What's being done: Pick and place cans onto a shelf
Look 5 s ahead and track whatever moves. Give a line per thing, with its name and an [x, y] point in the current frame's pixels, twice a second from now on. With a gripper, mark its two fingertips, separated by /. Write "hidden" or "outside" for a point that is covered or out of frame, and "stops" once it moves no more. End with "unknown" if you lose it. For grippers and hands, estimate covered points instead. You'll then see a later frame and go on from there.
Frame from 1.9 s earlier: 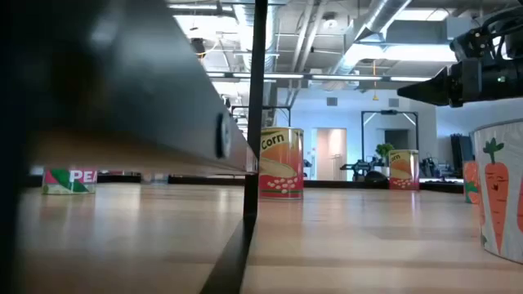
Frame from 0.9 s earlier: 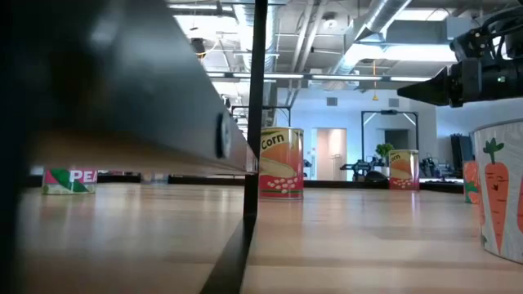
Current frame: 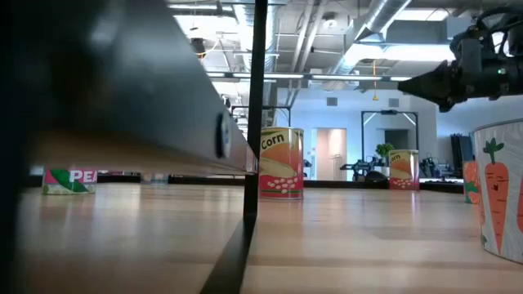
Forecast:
yellow and red corn can: [280, 163] [280, 163] [280, 163] [280, 163] [280, 163] [280, 163] [274, 156] [236, 92] hidden [147, 0] [156, 16]
robot's right gripper: [397, 86]/[397, 88] [403, 45]/[403, 45] [375, 31]/[375, 31] [320, 37]/[320, 37] [293, 85]/[293, 88] [275, 122]/[276, 122] [272, 137]/[272, 137] [248, 56]/[248, 56] outside outside outside

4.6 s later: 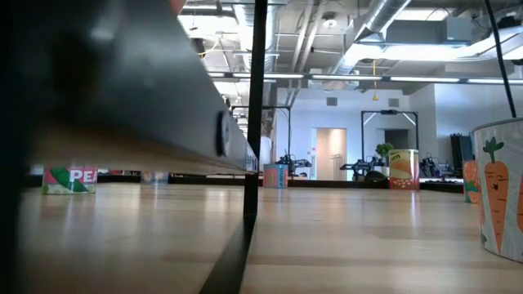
yellow and red corn can: [147, 0] [158, 19] [168, 39] [176, 55] [177, 65] stops
robot's left gripper: [145, 73]/[145, 73] [145, 74]/[145, 74] [146, 75]/[146, 75] [146, 75]/[146, 75] [146, 75]/[146, 75] [146, 75]/[146, 75] [146, 75]/[146, 75] [147, 64]/[147, 64] [152, 76]/[152, 76] [147, 103]/[147, 103] [86, 122]/[86, 120]
robot's right gripper: outside outside outside outside outside outside [302, 0]/[302, 1] [326, 58]/[326, 58] [331, 66]/[330, 66] [333, 66]/[333, 66] [334, 70]/[334, 70]

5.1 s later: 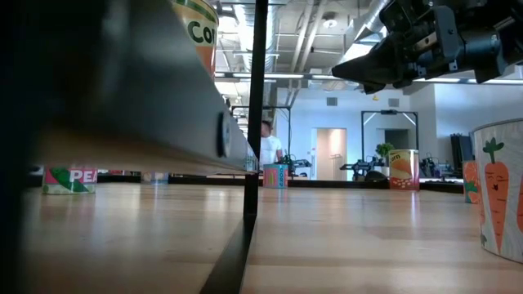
robot's left gripper: [76, 128]/[75, 126] [77, 143]/[72, 145] [69, 159]/[66, 161] [33, 86]/[33, 86] outside outside outside outside outside [125, 90]/[125, 90] [143, 122]/[143, 122]

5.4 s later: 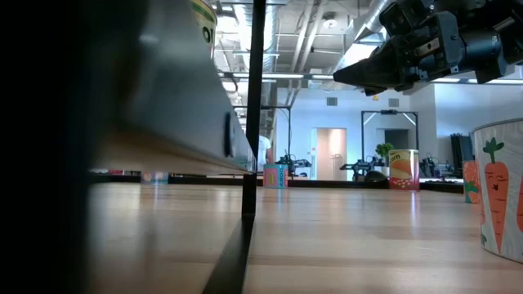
robot's left gripper: [160, 134]/[160, 137] [160, 140]/[160, 143] [157, 145]/[157, 146] [151, 129]/[151, 129] [128, 78]/[128, 78] [62, 42]/[62, 42] [29, 4]/[29, 4] outside outside outside outside

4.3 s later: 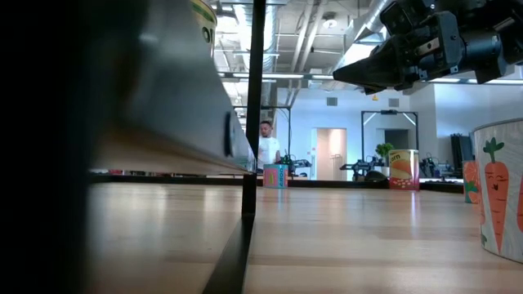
robot's left gripper: outside outside outside outside [204, 53]/[204, 53] [202, 92]/[202, 92] [200, 94]/[200, 94] [200, 95]/[200, 95] [200, 95]/[200, 95] [200, 96]/[200, 96] [198, 99]/[198, 99]
robot's right gripper: [335, 74]/[335, 74] [335, 74]/[335, 74] [335, 74]/[335, 74] [335, 74]/[335, 74] [330, 80]/[330, 80] [319, 89]/[319, 89] [307, 101]/[310, 102] [289, 126]/[296, 122] [277, 149]/[283, 144] [276, 166]/[281, 159] [273, 167]/[278, 161]

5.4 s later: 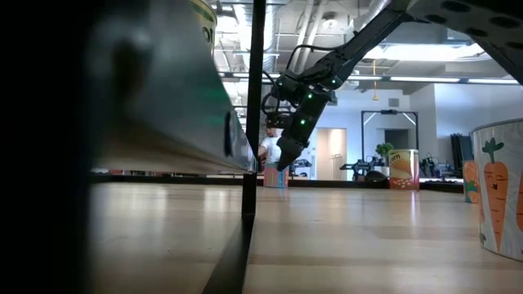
short pink and teal can: [276, 176] [283, 157] [246, 128] [203, 166] [193, 170] [182, 175] [182, 175] [182, 175] [182, 175] [186, 175] hidden
robot's left gripper: [198, 99]/[198, 99] [199, 97]/[199, 97] [186, 94]/[186, 94] [159, 98]/[159, 98] [157, 101]/[157, 101] [157, 101]/[157, 101] [157, 99]/[157, 99] [174, 111]/[174, 111] [184, 141]/[181, 142] [182, 161]/[180, 163] [134, 108]/[134, 108]
robot's right gripper: [279, 169]/[281, 166] [288, 143]/[289, 142] [241, 108]/[241, 108] [194, 150]/[194, 150] [178, 142]/[180, 141] [189, 89]/[190, 89] [259, 94]/[259, 94] [297, 83]/[297, 83] [306, 86]/[305, 87] stops

